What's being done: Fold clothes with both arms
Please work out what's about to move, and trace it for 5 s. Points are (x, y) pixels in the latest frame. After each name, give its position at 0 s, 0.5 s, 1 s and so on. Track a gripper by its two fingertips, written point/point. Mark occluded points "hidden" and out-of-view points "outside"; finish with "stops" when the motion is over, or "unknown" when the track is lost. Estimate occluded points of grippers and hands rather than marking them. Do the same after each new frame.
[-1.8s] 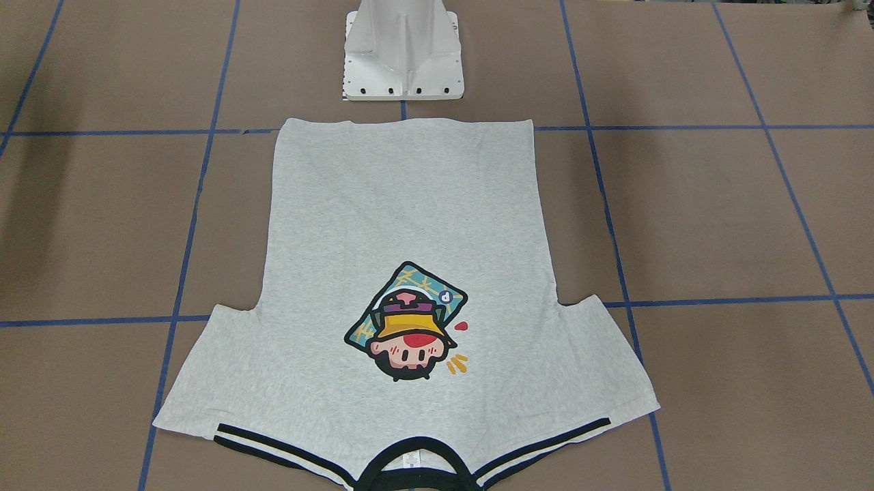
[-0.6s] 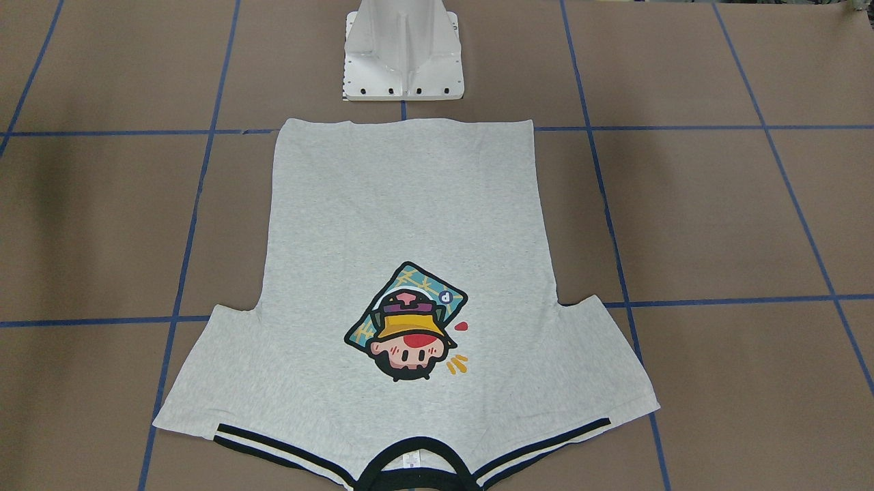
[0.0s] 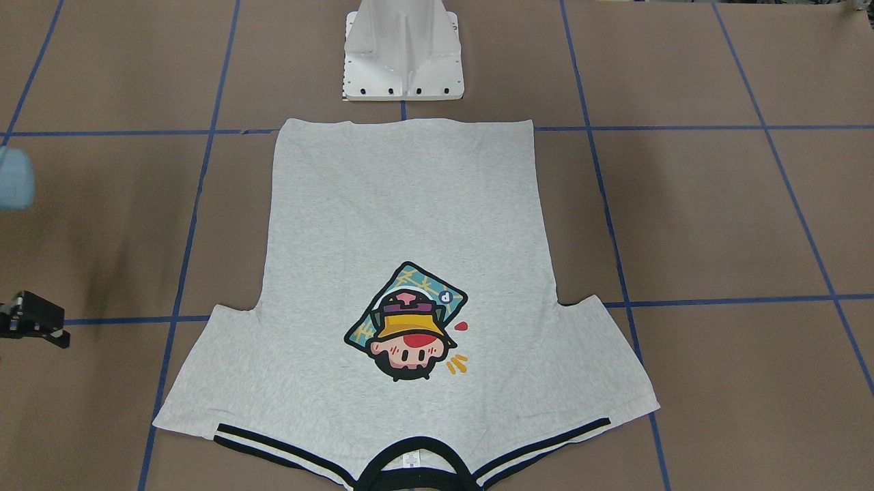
robot's left gripper: outside outside outside outside outside outside outside outside outside outside outside/(841, 272)
robot's right gripper: (62, 338)/outside (148, 394)/(92, 413) (177, 416)/(129, 433) (180, 415)/(152, 425) (175, 420)/(169, 423) (185, 421)/(183, 422) (240, 383)/(238, 384) (293, 401)/(291, 401) (314, 418)/(309, 419) (345, 405)/(310, 414) (341, 359)/(277, 366)

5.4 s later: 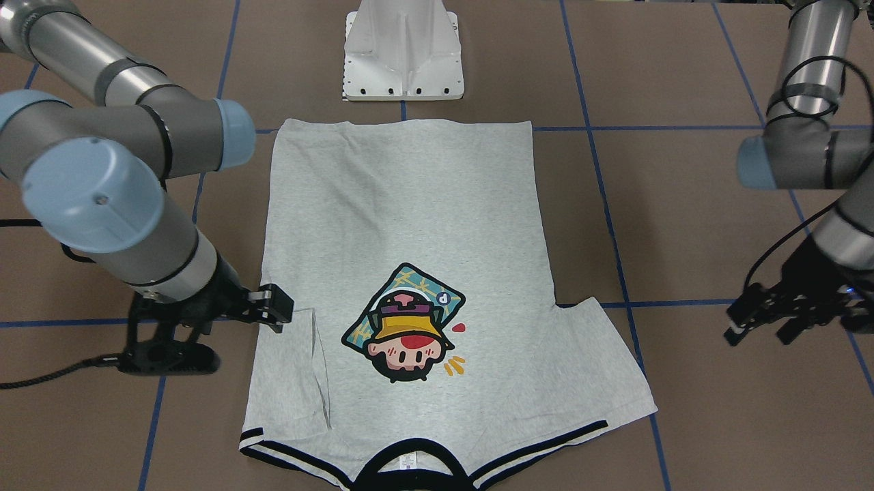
robot's left gripper: (780, 340)/(731, 340) (683, 379)/(636, 384) (665, 386)/(621, 392) (656, 392)/(624, 397) (648, 395)/(632, 397) (637, 396)/(635, 396) (618, 387)/(616, 387) (563, 398)/(562, 399) (519, 396)/(517, 397) (521, 393)/(496, 399) (559, 352)/(510, 358)
robot's right gripper: (278, 325)/(213, 327) (229, 293)/(165, 295) (231, 290)/(167, 292) (233, 290)/(170, 292) (234, 290)/(171, 292) (234, 290)/(171, 293) (233, 290)/(170, 293) (231, 291)/(168, 293) (227, 293)/(165, 295) (227, 293)/(165, 295) (243, 265)/(183, 270)

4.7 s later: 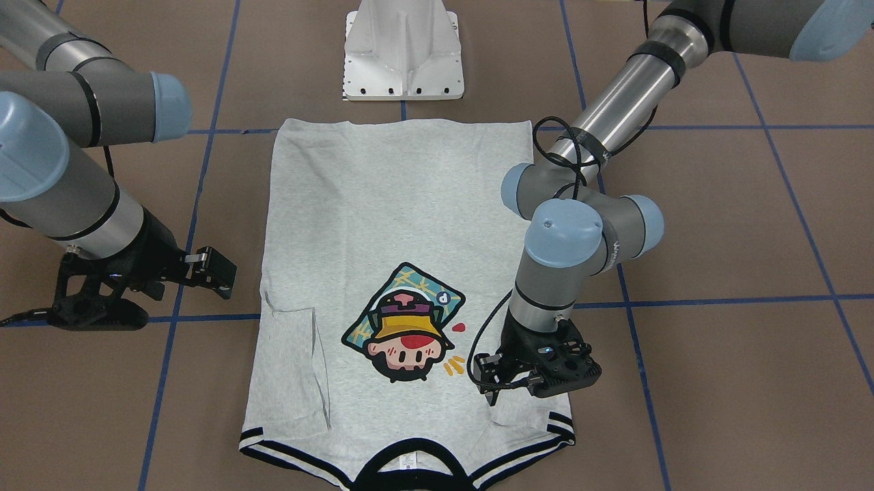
robot's left gripper: (532, 389)/(490, 398) (577, 322)/(530, 326) (632, 235)/(584, 231) (661, 185)/(613, 178) (660, 181)/(613, 174) stops
robot's right gripper: (229, 291)/(167, 293) (251, 241)/(193, 247) (288, 182)/(237, 183) (305, 156)/(261, 153) (311, 130)/(271, 125) (310, 126)/(270, 121) (309, 129)/(270, 123) (308, 131)/(272, 125) (302, 131)/(279, 128) (295, 131)/(284, 129) (289, 130)/(287, 130)

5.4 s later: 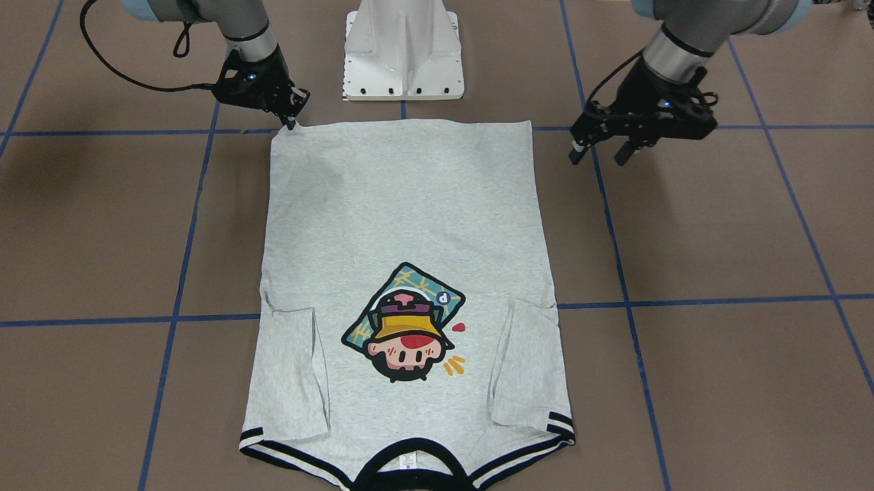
grey cartoon-print T-shirt: (407, 308) (407, 308) (407, 308) (407, 308) (407, 308) (407, 308) (407, 308) (407, 307) (407, 292) (406, 265) (406, 238)
robot's left gripper: (617, 165)/(574, 163) (546, 135)/(509, 140) (539, 122)/(503, 131) (541, 124)/(508, 133) (536, 124)/(509, 131) (533, 125)/(512, 131) (526, 128)/(519, 130) (522, 125)/(520, 125) (530, 91)/(529, 91) (518, 43)/(516, 43) (525, 38)/(524, 38)
robot's right gripper: (291, 128)/(289, 128) (293, 126)/(291, 125) (294, 126)/(292, 126) (295, 126)/(293, 126) (294, 126)/(292, 126) (294, 126)/(293, 126) (294, 127)/(292, 127) (291, 126)/(290, 126) (274, 89)/(272, 89) (265, 47)/(263, 47) (267, 64)/(265, 64)

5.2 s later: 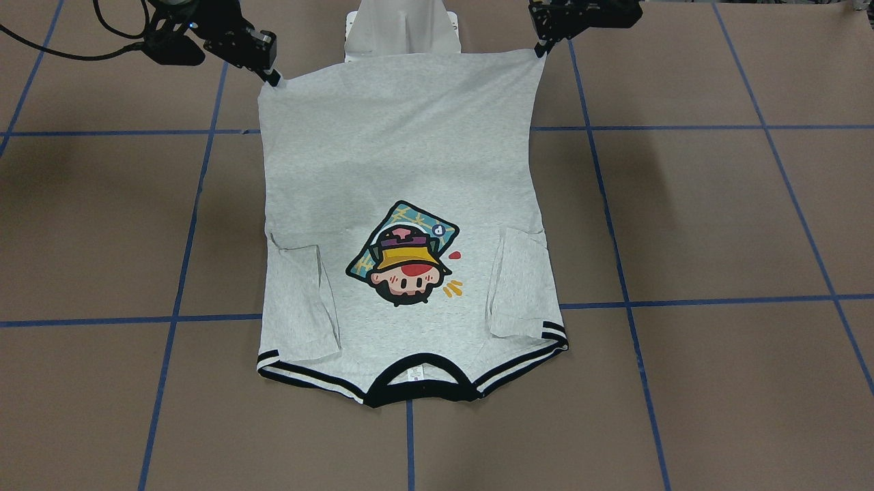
grey cartoon-print T-shirt: (406, 226) (408, 256) (411, 286) (412, 295) stops
robot's left gripper: (540, 56)/(538, 56) (570, 132)/(569, 133) (573, 220)/(572, 220) (596, 286)/(594, 287) (592, 296)/(590, 296) (584, 295)/(583, 296) (582, 294)/(579, 295) (603, 283)/(564, 295) (605, 264)/(561, 277) (603, 258)/(558, 270) (601, 256)/(556, 268)
robot's right gripper: (276, 85)/(275, 85) (255, 167)/(253, 167) (261, 247)/(259, 247) (261, 287)/(259, 286) (254, 315)/(252, 314) (271, 316)/(269, 316) (278, 318)/(265, 314) (293, 308)/(249, 295) (302, 248)/(257, 241) (304, 229)/(260, 223) (301, 230)/(259, 223)

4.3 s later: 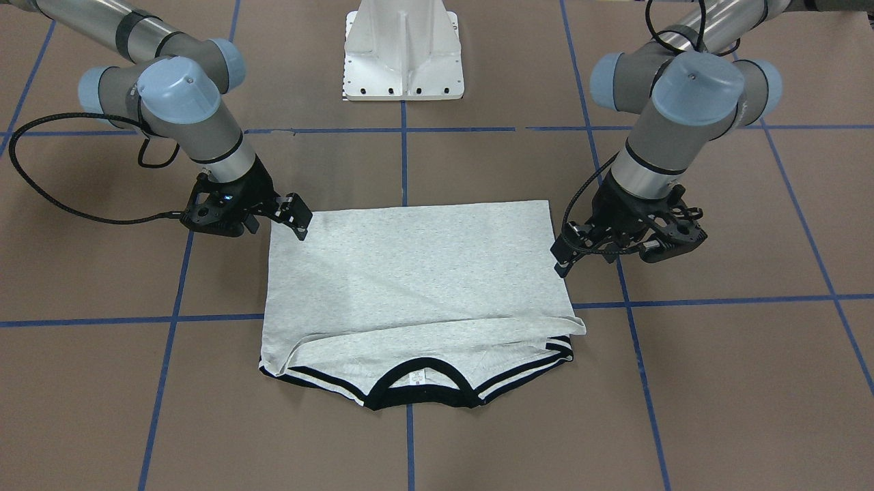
grey cartoon-print T-shirt: (414, 299) (414, 299) (414, 299) (414, 299) (401, 295) (372, 286) (343, 277) (308, 247) (270, 208) (270, 192) (269, 181)
robot's left gripper: (604, 260)/(560, 272) (601, 257)/(557, 268) (602, 256)/(558, 268) (604, 257)/(559, 268) (603, 256)/(558, 268) (600, 255)/(555, 266) (594, 254)/(549, 265) (587, 252)/(542, 262) (582, 248)/(537, 257) (581, 245)/(536, 254) (574, 236)/(528, 243)
robot's right gripper: (303, 233)/(259, 227) (302, 230)/(259, 223) (301, 229)/(261, 223) (300, 229)/(266, 223) (289, 230)/(277, 228) (264, 239)/(263, 239) (209, 222)/(208, 221) (183, 162)/(181, 162) (174, 94)/(173, 93) (191, 57)/(189, 56) (208, 68)/(184, 47)

